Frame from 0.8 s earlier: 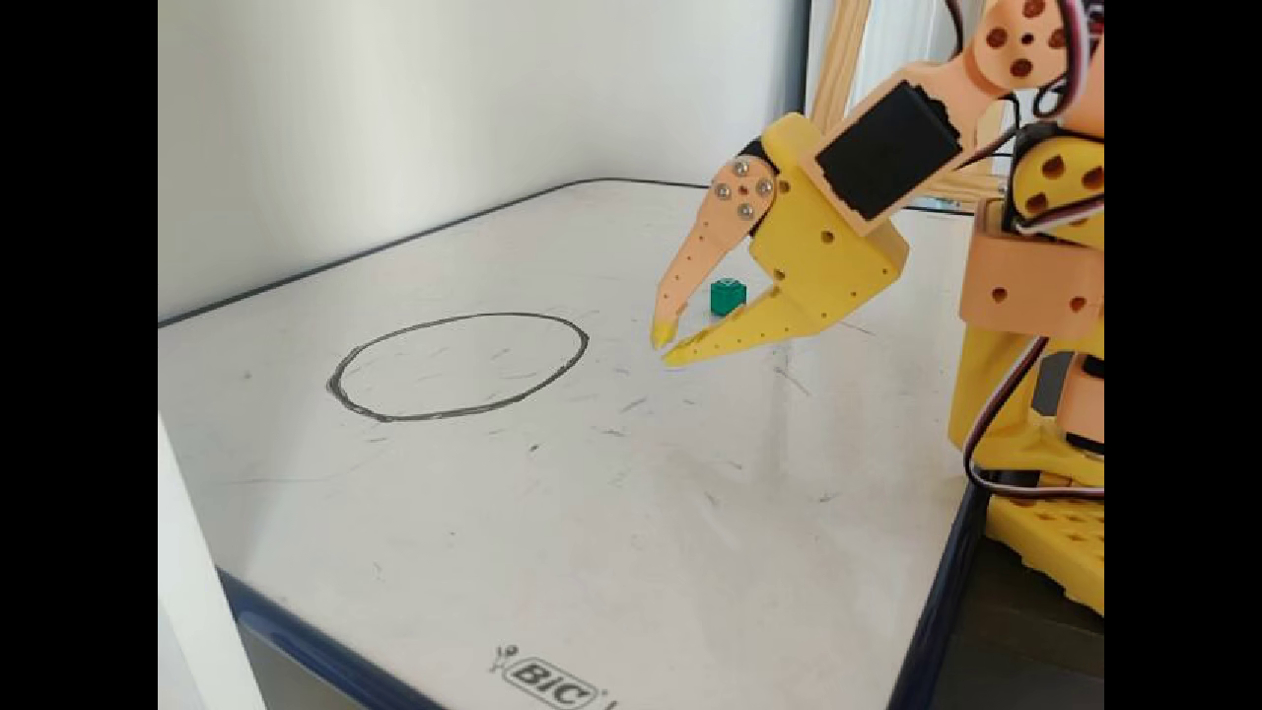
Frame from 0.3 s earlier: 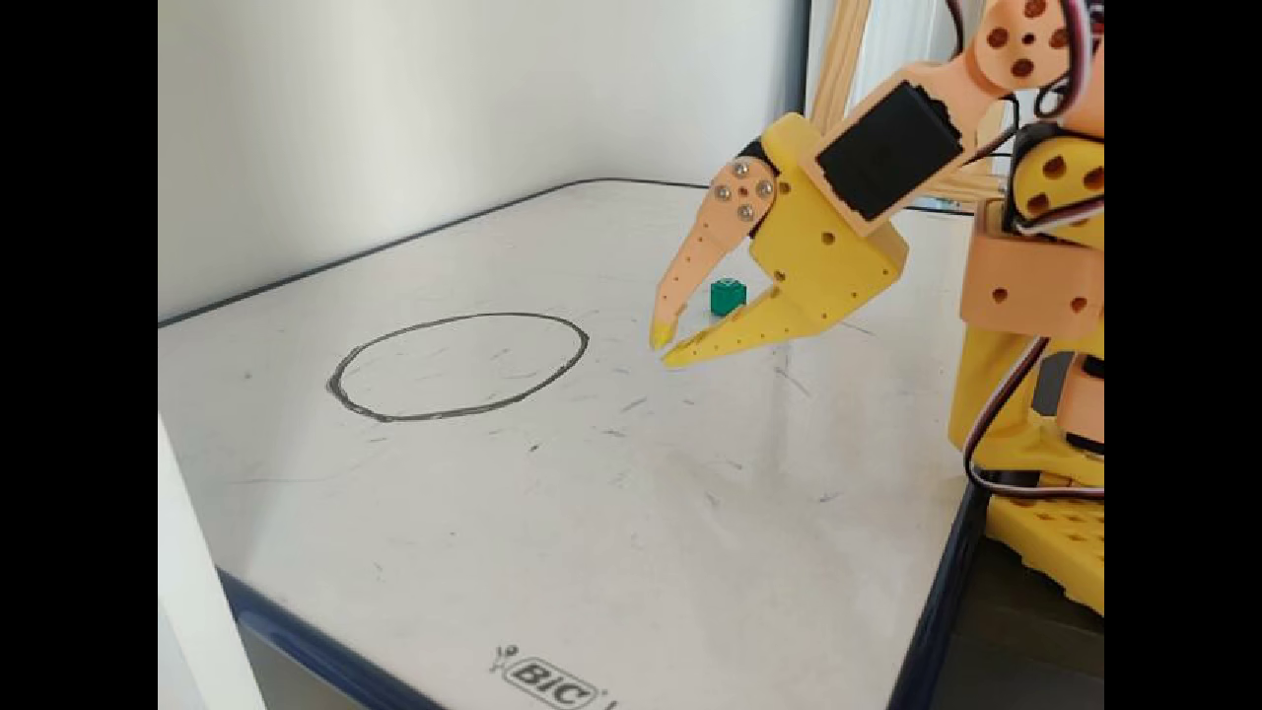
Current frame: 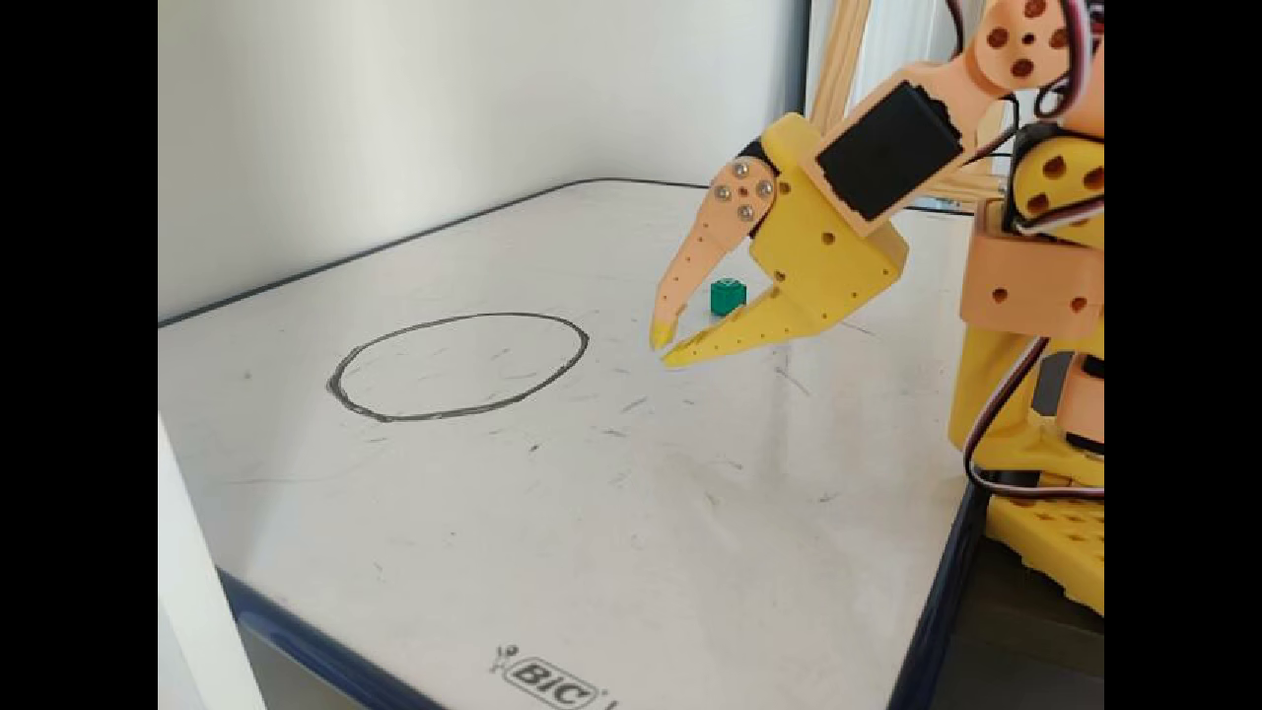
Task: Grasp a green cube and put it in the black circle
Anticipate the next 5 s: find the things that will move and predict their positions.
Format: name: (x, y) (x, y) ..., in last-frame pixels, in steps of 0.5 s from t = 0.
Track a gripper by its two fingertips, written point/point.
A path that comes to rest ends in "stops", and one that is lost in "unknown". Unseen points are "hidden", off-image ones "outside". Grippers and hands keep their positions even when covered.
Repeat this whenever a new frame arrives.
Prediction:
green cube: (728, 298) (728, 298) (728, 298) (728, 298) (728, 298) (728, 298) (728, 298) (728, 298) (737, 295) (689, 224) (515, 207)
gripper: (668, 352)/(668, 352) (687, 312)/(686, 312) (672, 100)/(671, 100) (732, 190)/(714, 188) (743, 255)/(709, 257) (747, 256)/(714, 259) (750, 278)/(717, 282) (747, 285)/(715, 289) (751, 292)/(730, 294) (721, 243)/(706, 243) (532, 169)/(513, 166)

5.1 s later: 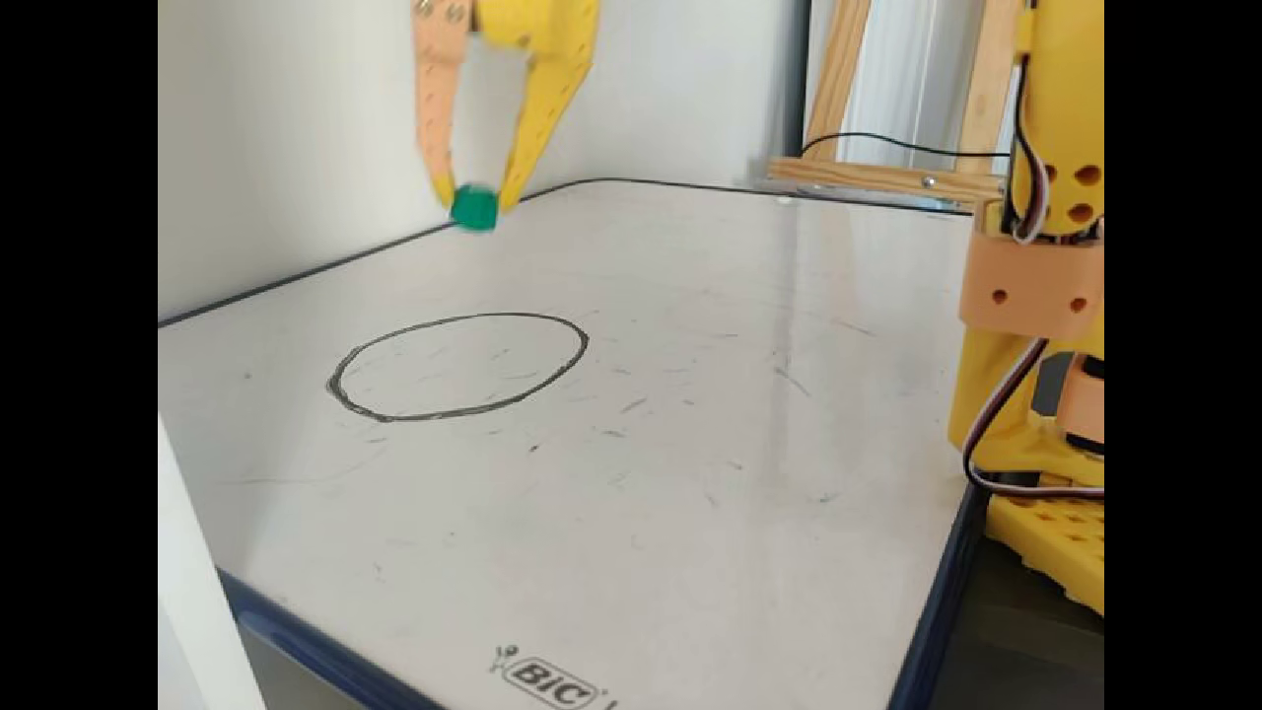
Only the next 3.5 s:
green cube: (475, 207) (444, 294) (457, 310) (459, 339) stops
gripper: (506, 198)/(487, 195) (462, 296)/(445, 293) (472, 313)/(456, 309) (481, 349)/(465, 345) (474, 338)/(459, 334) (477, 341)/(445, 333) (482, 32)/(482, 31) (646, 75)/(646, 75)

